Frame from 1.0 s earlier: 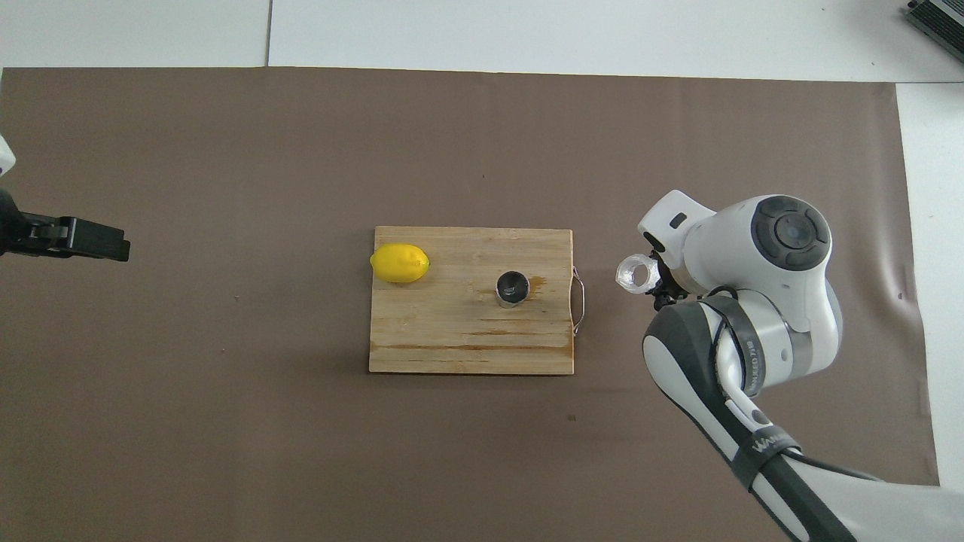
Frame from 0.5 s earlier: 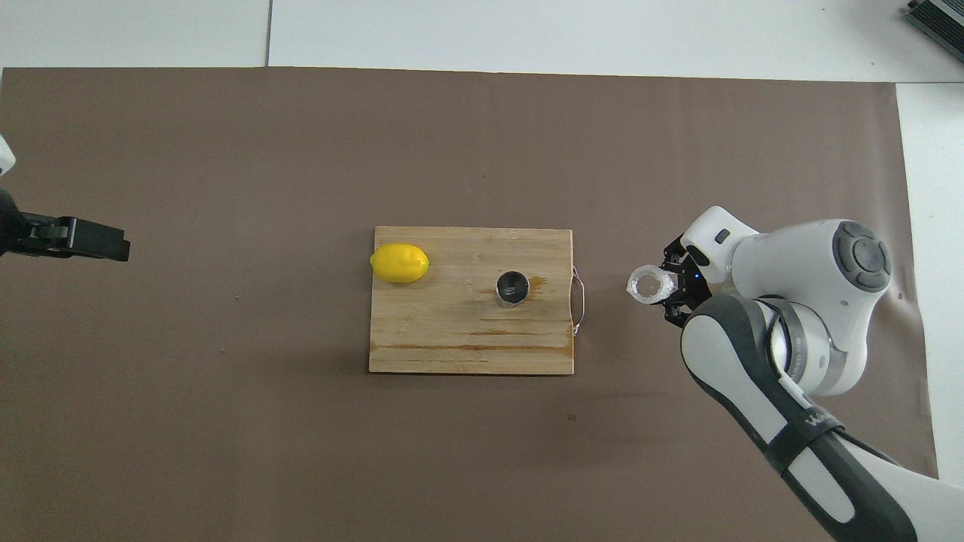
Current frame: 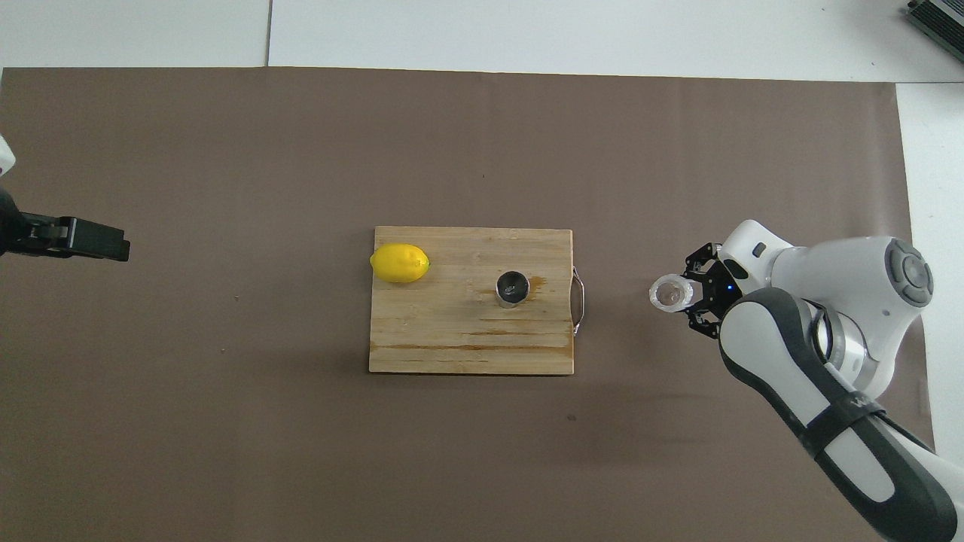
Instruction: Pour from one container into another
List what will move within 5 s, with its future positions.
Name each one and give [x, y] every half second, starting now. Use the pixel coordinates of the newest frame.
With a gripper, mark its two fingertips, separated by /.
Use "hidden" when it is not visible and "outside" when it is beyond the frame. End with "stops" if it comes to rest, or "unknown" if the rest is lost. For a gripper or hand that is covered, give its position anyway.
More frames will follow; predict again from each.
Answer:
robot's right gripper: [675, 279]/[676, 305] [684, 288]/[685, 313] [684, 280]/[685, 322] [688, 274]/[690, 322] [710, 261]/[706, 318] [769, 245]/[745, 303] [806, 239]/[746, 272] [839, 242]/[763, 234] [842, 254]/[763, 243] [845, 255]/[766, 244] [858, 265]/[779, 252]

